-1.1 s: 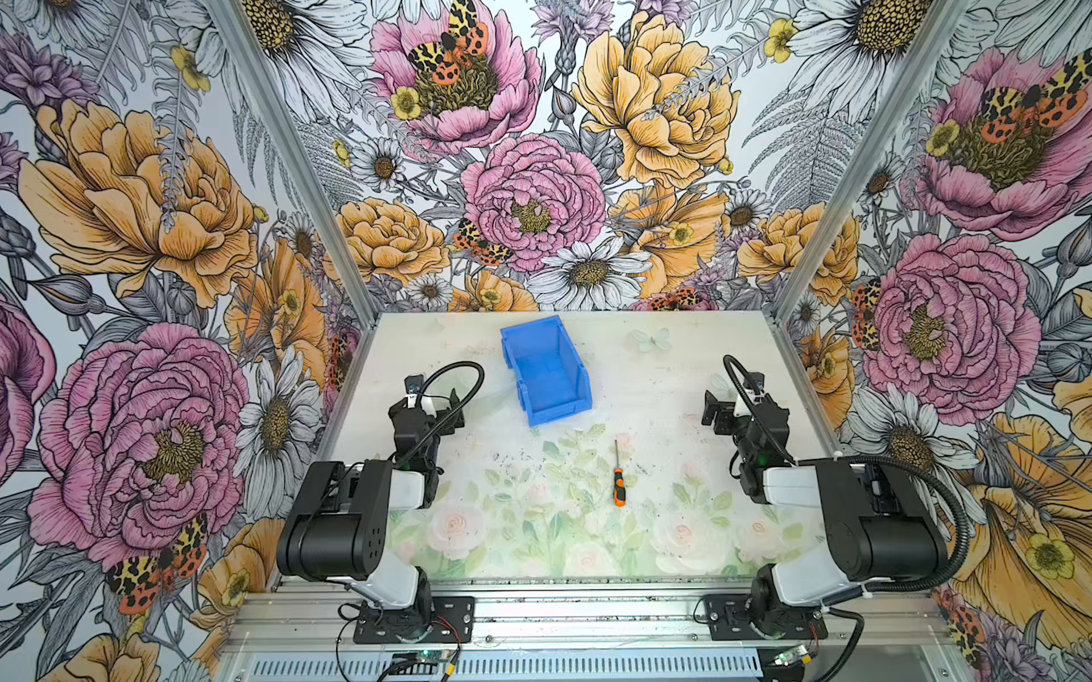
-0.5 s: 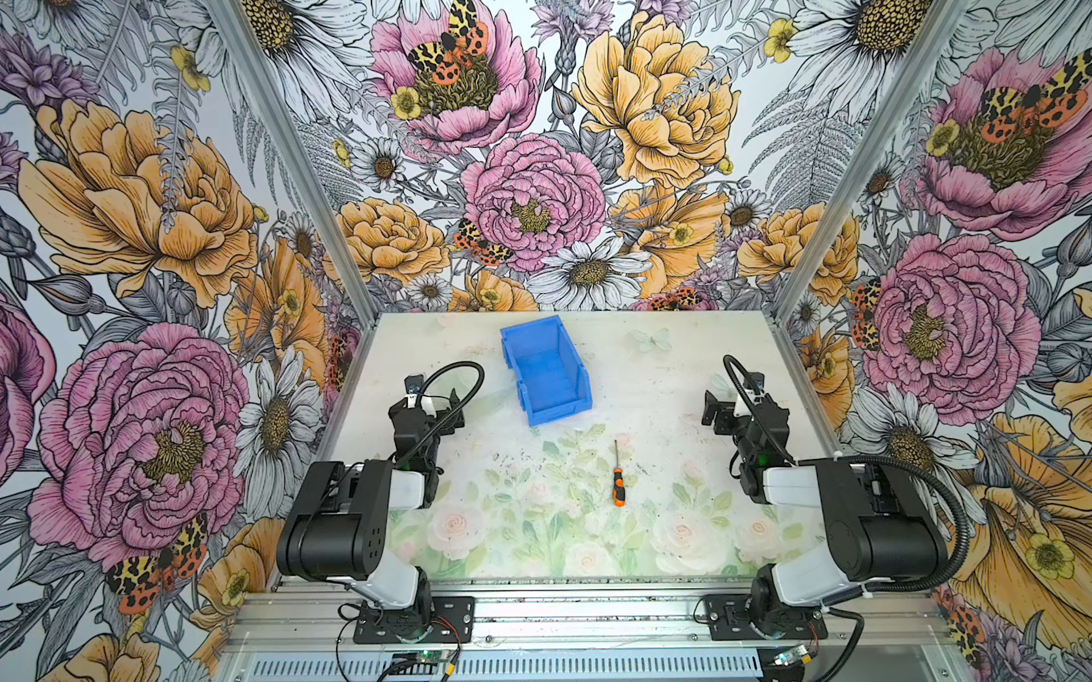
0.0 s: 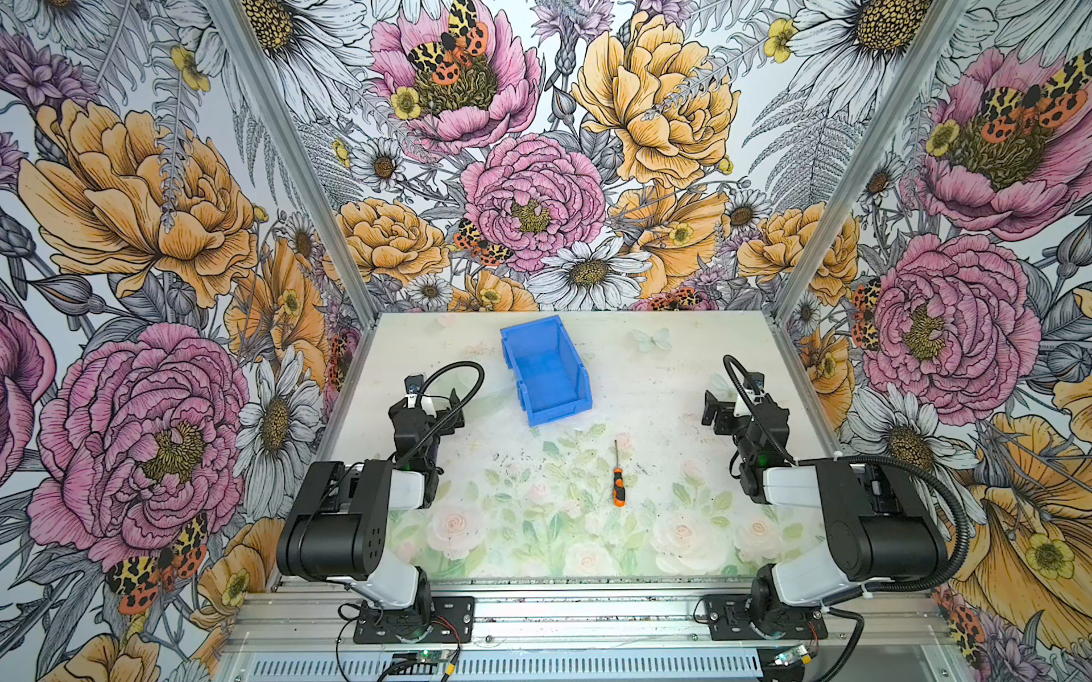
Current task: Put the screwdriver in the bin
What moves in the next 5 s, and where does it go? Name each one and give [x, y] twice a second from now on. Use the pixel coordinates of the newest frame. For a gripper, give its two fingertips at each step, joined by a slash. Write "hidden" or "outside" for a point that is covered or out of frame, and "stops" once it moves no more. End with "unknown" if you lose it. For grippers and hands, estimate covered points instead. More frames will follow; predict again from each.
left gripper: [427, 399]/[456, 392] [427, 399]/[456, 392] [422, 395]/[450, 387] [423, 391]/[450, 386] [436, 392]/[458, 394] [471, 400]/[485, 411] [502, 416]/[526, 430] [516, 428]/[542, 443] stops
right gripper: [706, 392]/[734, 401] [706, 392]/[734, 401] [713, 388]/[740, 397] [712, 395]/[735, 392] [692, 416]/[706, 392] [629, 447]/[635, 418] [606, 473]/[605, 442] [602, 491]/[599, 461] [608, 498]/[605, 470] [612, 498]/[609, 472] [618, 474]/[614, 447]

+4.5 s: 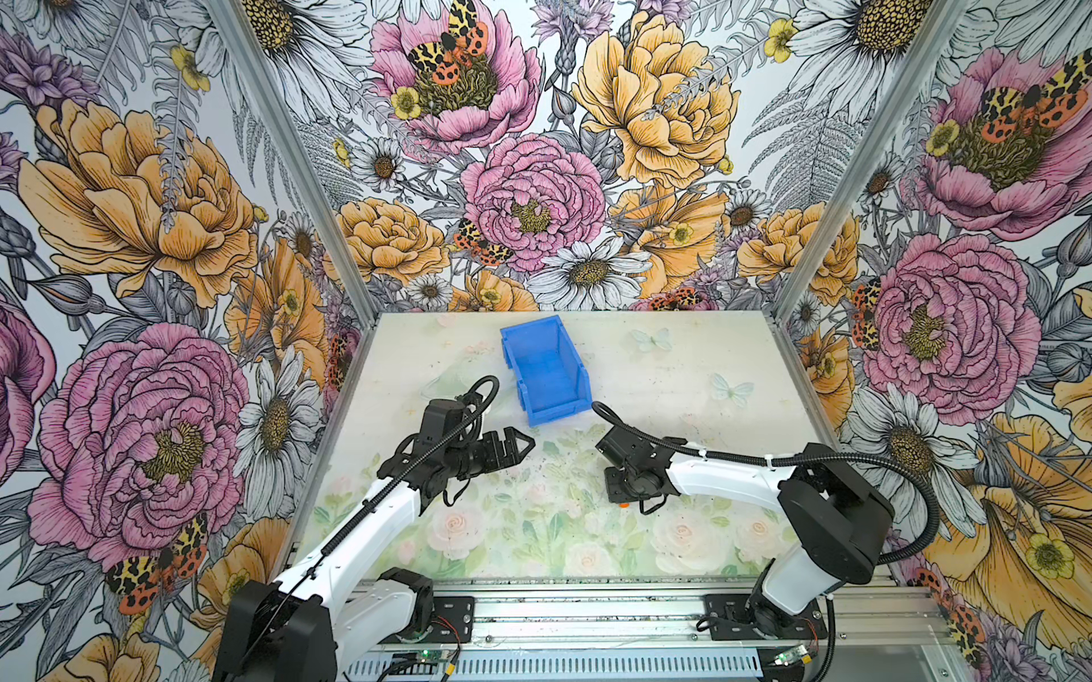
orange and black screwdriver: [623, 479] hidden hidden hidden hidden hidden hidden [548, 394] [540, 395] stops
left gripper: [512, 428]/[536, 443] [510, 427]/[535, 441] [508, 424]/[534, 436] [507, 418]/[532, 427] [507, 414]/[532, 422] [507, 414]/[532, 421] [507, 413]/[532, 420] [508, 410]/[532, 417] [484, 407]/[506, 408] [447, 404]/[467, 397] [426, 414]/[452, 407]
right gripper: [613, 498]/[609, 472] [618, 472]/[615, 446] [607, 441]/[604, 413] [577, 402]/[574, 375] [554, 387]/[550, 361] [546, 389]/[543, 365] [545, 389]/[542, 364] [543, 389]/[538, 362] [599, 399]/[598, 371] [683, 417]/[691, 388] [697, 434]/[704, 404]

